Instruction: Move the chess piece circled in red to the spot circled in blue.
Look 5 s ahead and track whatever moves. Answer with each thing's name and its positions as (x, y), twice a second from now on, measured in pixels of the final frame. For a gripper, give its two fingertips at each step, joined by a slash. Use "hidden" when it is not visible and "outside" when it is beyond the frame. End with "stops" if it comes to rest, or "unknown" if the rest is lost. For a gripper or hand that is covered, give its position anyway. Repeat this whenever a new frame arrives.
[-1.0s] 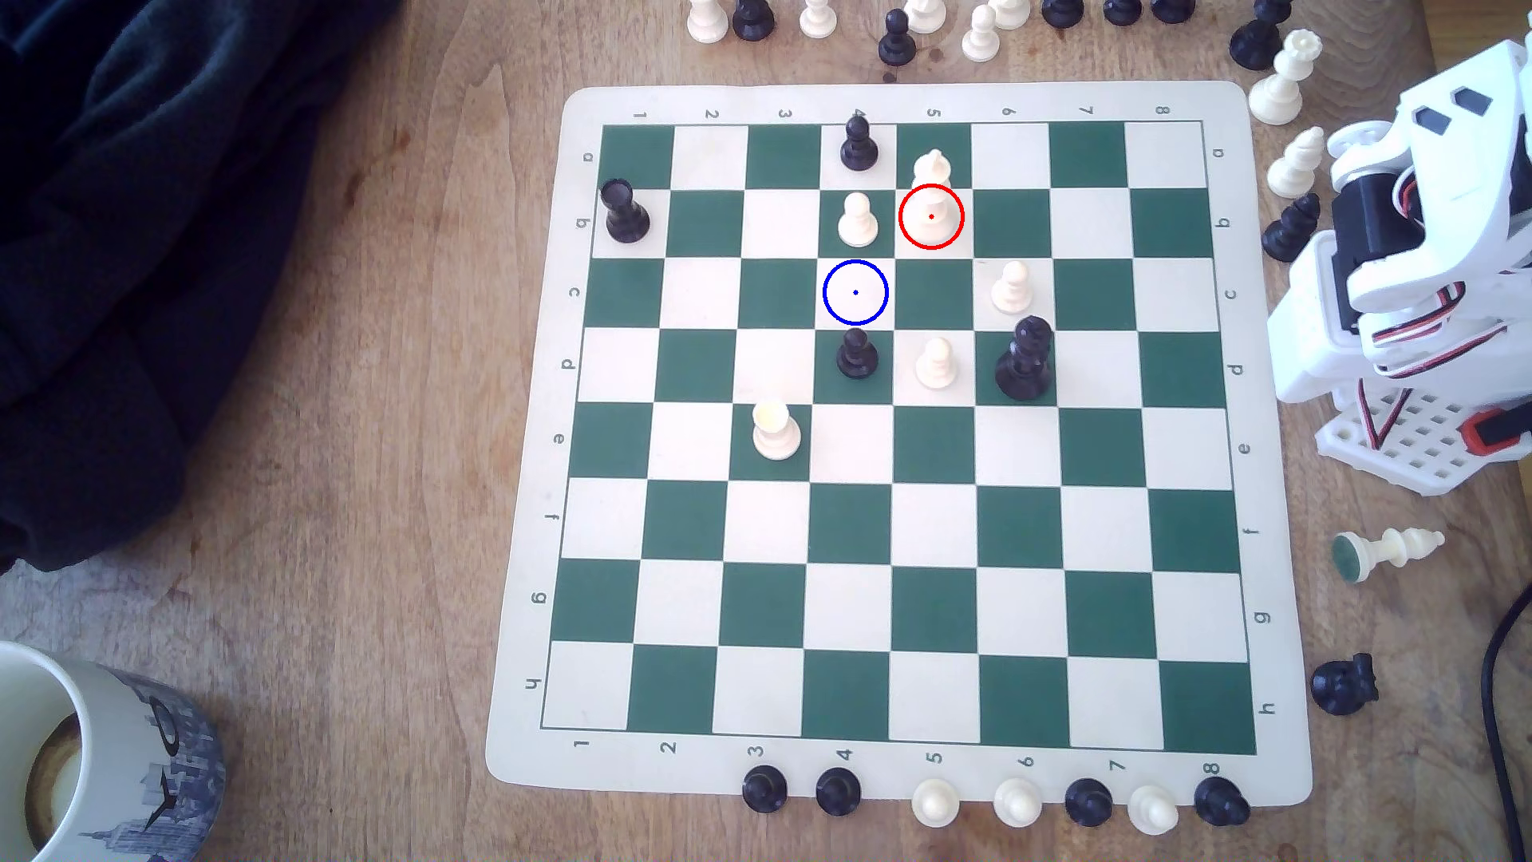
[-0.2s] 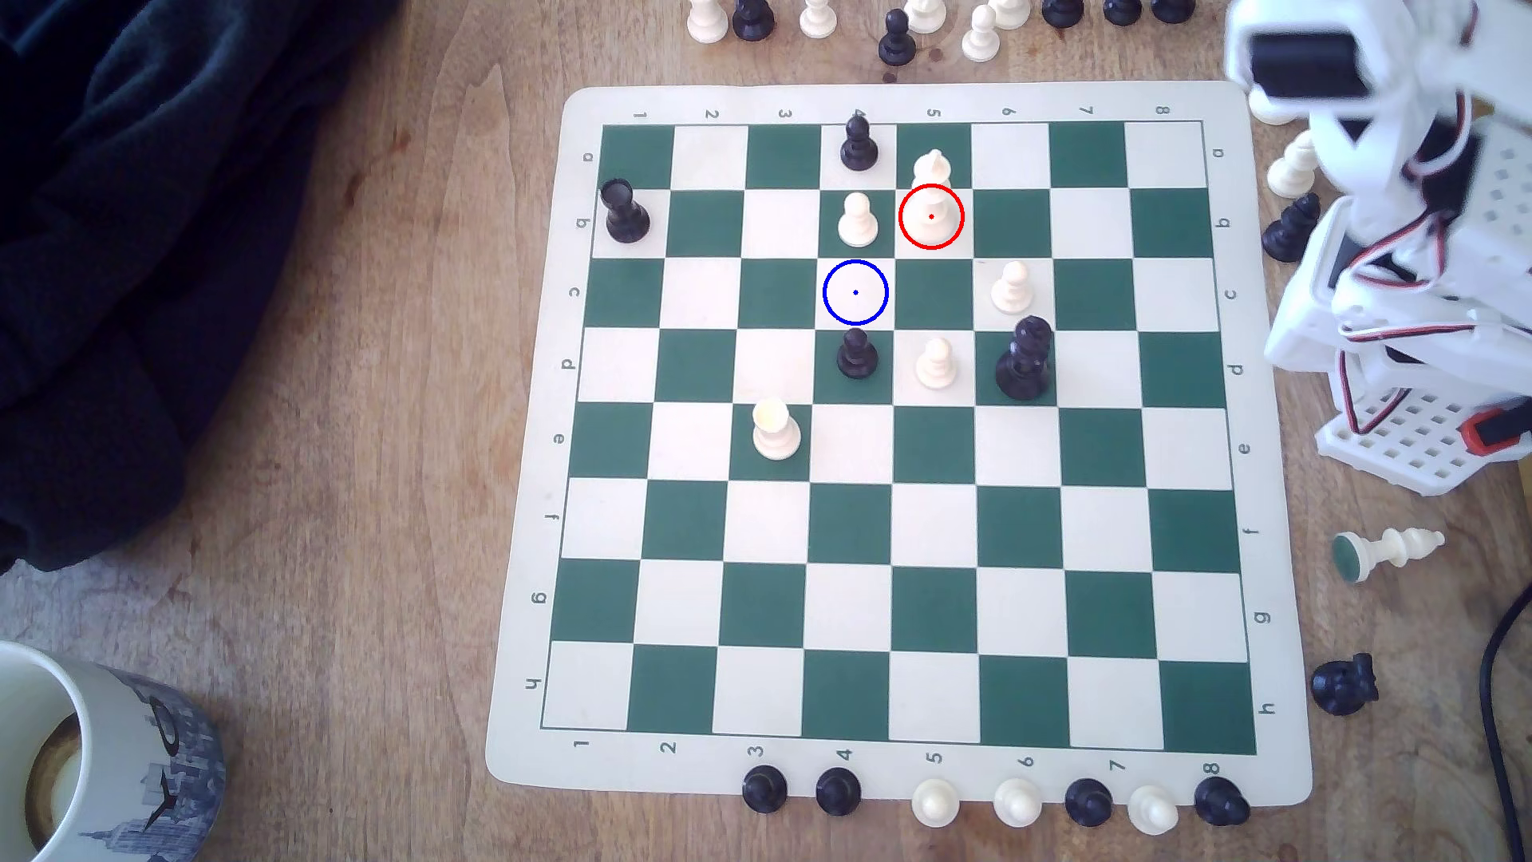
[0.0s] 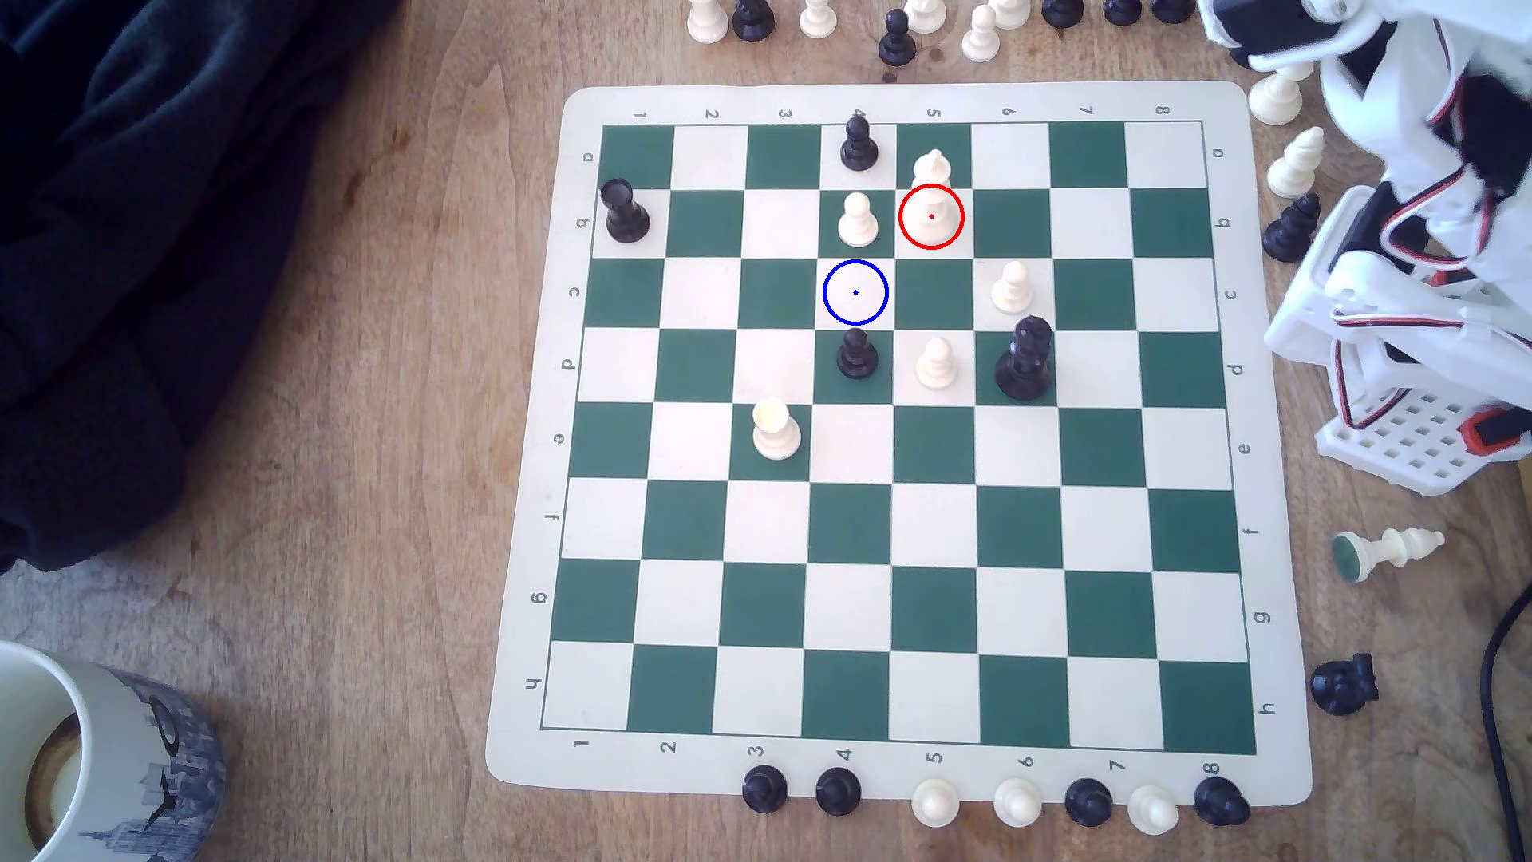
gripper: outside outside (997, 123)/(1012, 92) (971, 167)/(990, 131) (959, 208)/(979, 168) (944, 210)/(965, 171) (918, 193)/(939, 155) (909, 187)/(929, 152) (902, 181)/(921, 146) (905, 190)/(921, 159) (910, 190)/(919, 174)

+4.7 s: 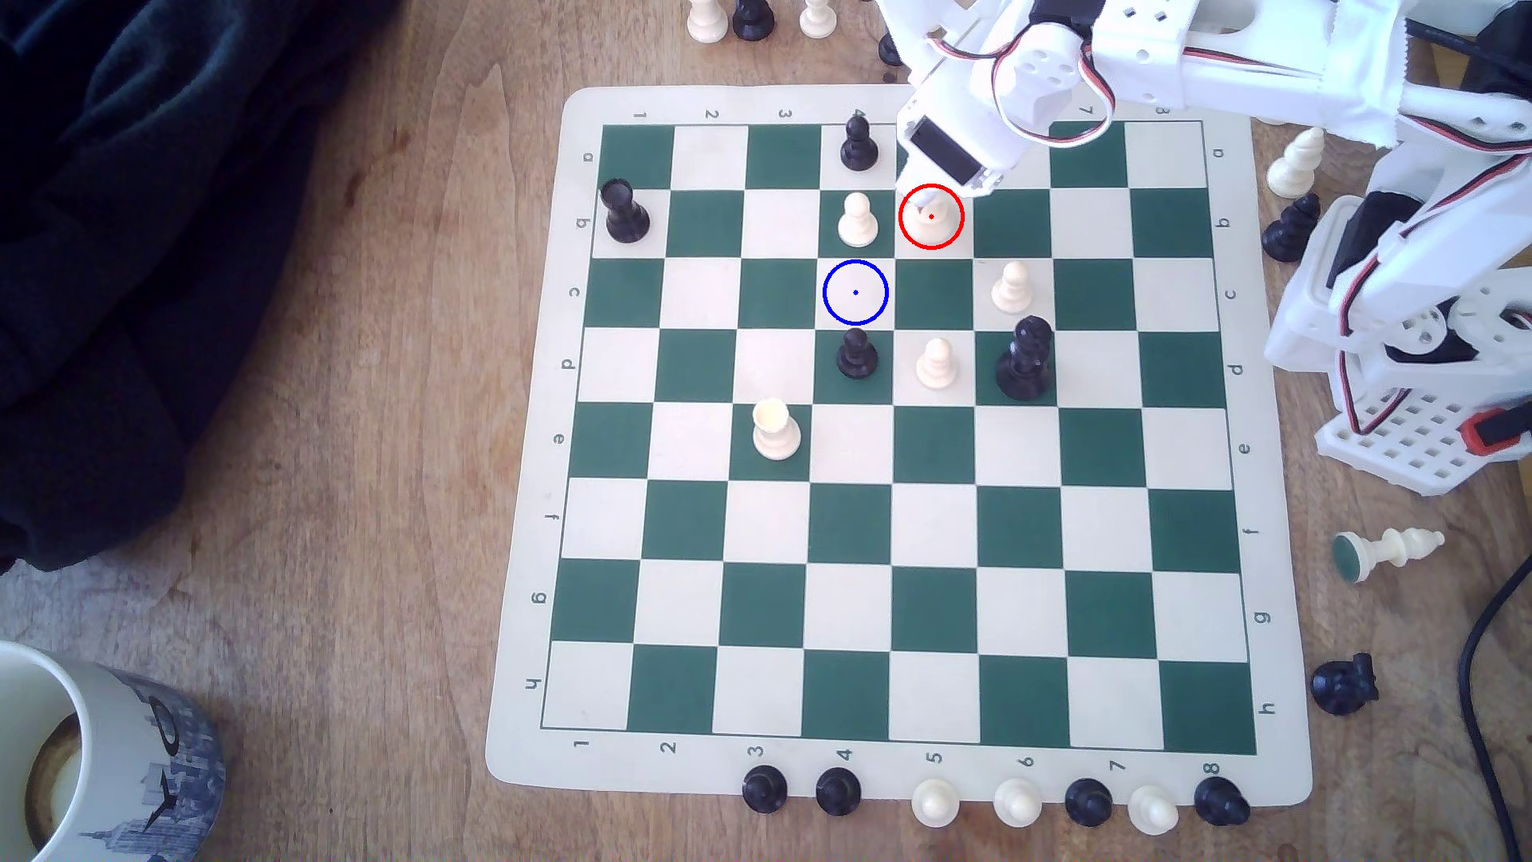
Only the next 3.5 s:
white chess king: (931, 199) (930, 193) (924, 194) (898, 219) (873, 244) (852, 264) stops
gripper: (905, 189)/(917, 168) (929, 186)/(938, 169) (893, 206)/(900, 187) (839, 261)/(845, 242) (828, 260)/(835, 241) (822, 258)/(828, 240) (825, 270)/(831, 251) (867, 268)/(880, 229)

